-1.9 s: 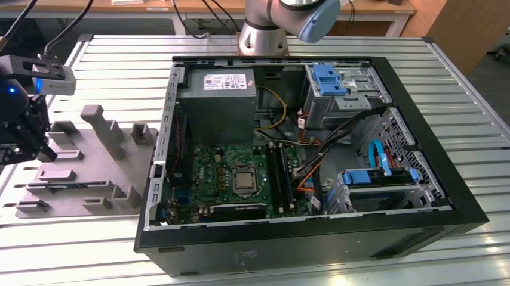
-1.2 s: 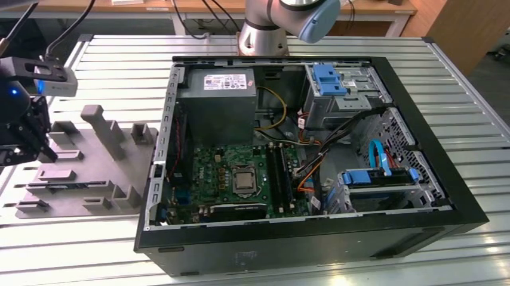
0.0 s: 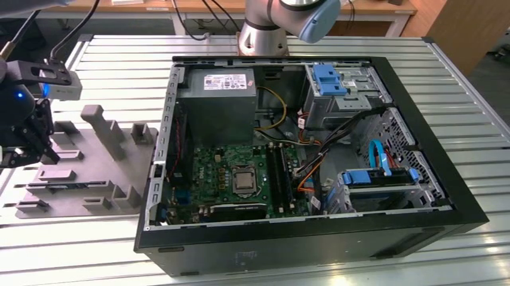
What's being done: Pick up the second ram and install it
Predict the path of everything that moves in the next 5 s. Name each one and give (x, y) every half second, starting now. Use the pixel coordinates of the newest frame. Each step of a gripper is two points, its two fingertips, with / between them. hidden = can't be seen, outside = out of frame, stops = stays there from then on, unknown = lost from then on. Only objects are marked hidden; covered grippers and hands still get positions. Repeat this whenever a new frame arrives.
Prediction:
gripper: (55, 165)/(54, 165) (56, 166)/(55, 166) (57, 168)/(57, 168) (57, 170)/(57, 170) (57, 171)/(57, 172) (58, 173)/(58, 173) (60, 175)/(60, 175) (59, 176)/(59, 176) (59, 178)/(58, 178) stops

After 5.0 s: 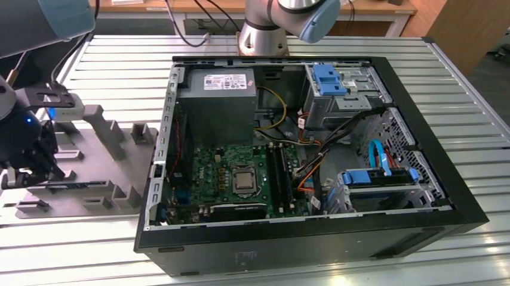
gripper: (60, 181)/(60, 181) (61, 182)/(61, 182) (61, 182)/(61, 182) (62, 179)/(60, 185) (63, 176)/(59, 189) (64, 177)/(60, 190) (65, 179)/(60, 192) stops

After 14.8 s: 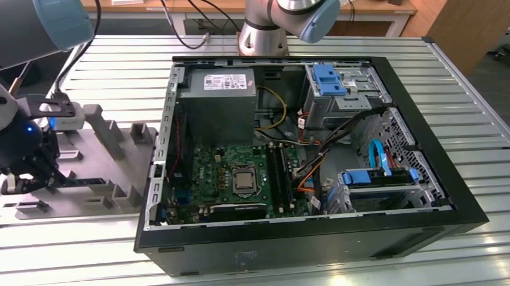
RAM stick: (65, 183) (62, 180) (60, 177) (57, 174) (51, 169) (46, 164) (40, 159) (33, 152) (25, 145) (18, 139) (12, 132)
gripper: (62, 184)/(61, 186) (59, 182)/(59, 183) (56, 179)/(55, 181) (52, 176)/(51, 177) (47, 171)/(46, 172) (40, 166)/(40, 167) (34, 160)/(33, 161) (26, 154)/(25, 155) (18, 147)/(17, 148) (10, 140)/(9, 141) (2, 133)/(1, 134)

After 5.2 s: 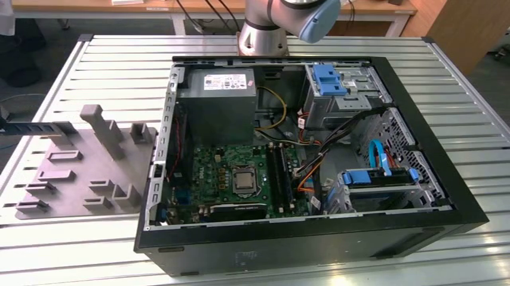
RAM stick: (10, 129) (4, 122) (2, 120) (2, 120) (9, 120) (20, 119) (35, 119) (51, 119) (66, 118) (81, 118) (95, 117)
gripper: outside outside outside outside outside (8, 121)/(7, 122) (23, 120)/(22, 122) (40, 120)/(39, 121) (56, 119)/(55, 120) (72, 118)/(71, 120) (87, 118)/(86, 119)

